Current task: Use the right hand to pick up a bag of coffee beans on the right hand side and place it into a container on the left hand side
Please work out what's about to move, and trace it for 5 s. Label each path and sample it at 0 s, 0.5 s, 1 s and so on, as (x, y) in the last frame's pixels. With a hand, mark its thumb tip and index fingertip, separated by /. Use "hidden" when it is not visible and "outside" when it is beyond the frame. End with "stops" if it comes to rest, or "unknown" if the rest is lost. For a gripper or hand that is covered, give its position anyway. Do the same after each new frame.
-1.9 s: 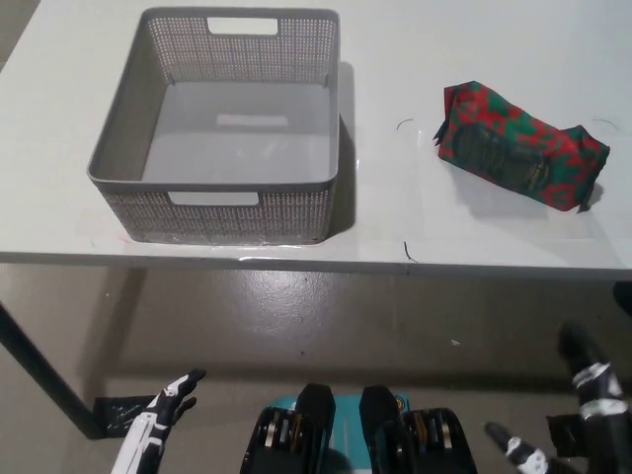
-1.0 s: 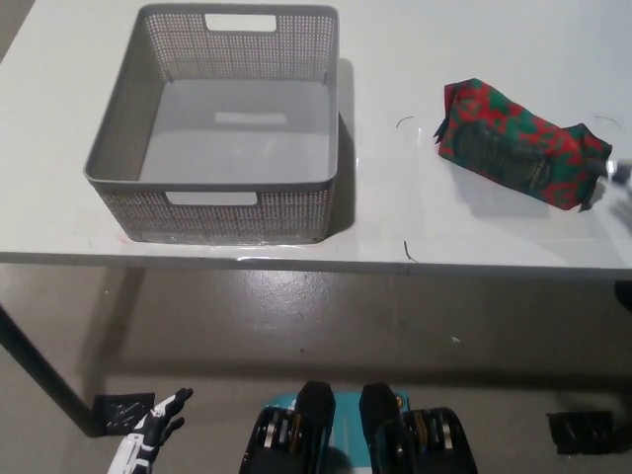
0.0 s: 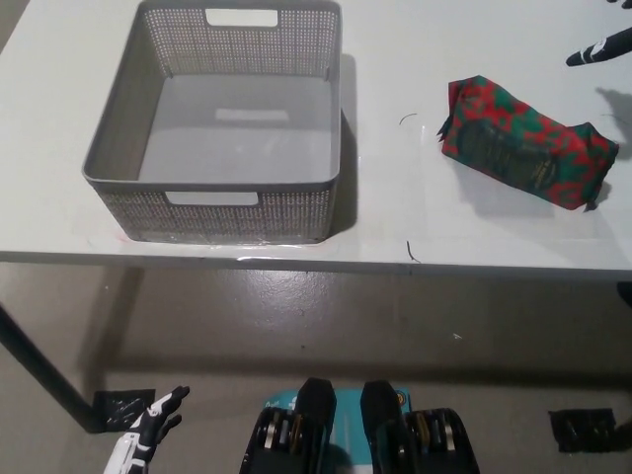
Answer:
red and green coffee bag: (523, 146) (523, 146) (523, 146) (523, 146) (523, 146) (523, 146) (521, 148) (516, 150) (511, 151) (510, 148) (518, 137)
left hand: (181, 418)/(189, 389) (186, 404)/(193, 376) (191, 399)/(199, 371) (191, 399)/(199, 371) (189, 401)/(197, 373) (184, 401)/(191, 374) (181, 397)/(188, 371) (181, 389)/(188, 362) (182, 375)/(190, 349) (184, 365)/(192, 339) (184, 362)/(192, 336)
right hand: (567, 62)/(607, 0) (556, 60)/(604, 1) (518, 52)/(561, 4) (488, 81)/(511, 24) (480, 114)/(493, 56) (501, 133)/(516, 76) (511, 152)/(529, 101) (506, 164)/(528, 115) (500, 164)/(525, 119) (504, 156)/(530, 113) (515, 142)/(545, 98)

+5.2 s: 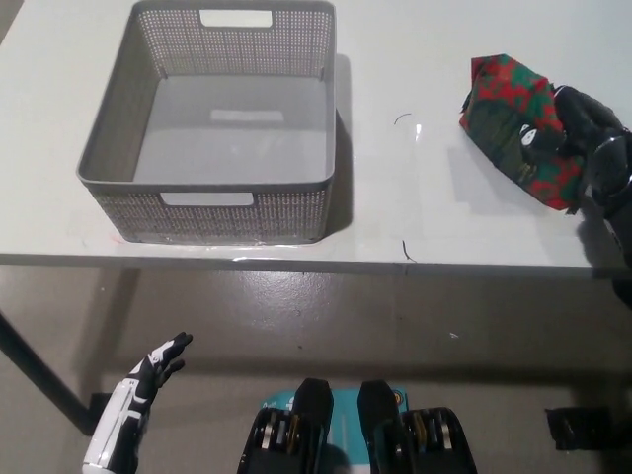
red and green coffee bag: (523, 132) (521, 73) (465, 11) (372, 12) (267, 32) (257, 87) (241, 119) stops
left hand: (184, 362)/(192, 337) (183, 366)/(190, 341) (182, 377)/(189, 351) (188, 382)/(196, 356) (197, 384)/(207, 358) (205, 386)/(216, 361) (202, 412)/(215, 385) (201, 422)/(214, 395) (200, 421)/(213, 394) (189, 419)/(200, 391) (184, 397)/(191, 370)
right hand: (520, 135)/(552, 92) (518, 74)/(558, 32) (462, 8)/(498, 0) (364, 4)/(398, 0) (252, 12)/(284, 0) (245, 11)/(275, 0) (275, 61)/(303, 0) (385, 33)/(439, 0) (484, 116)/(528, 0) (478, 385)/(517, 258) (461, 430)/(500, 339)

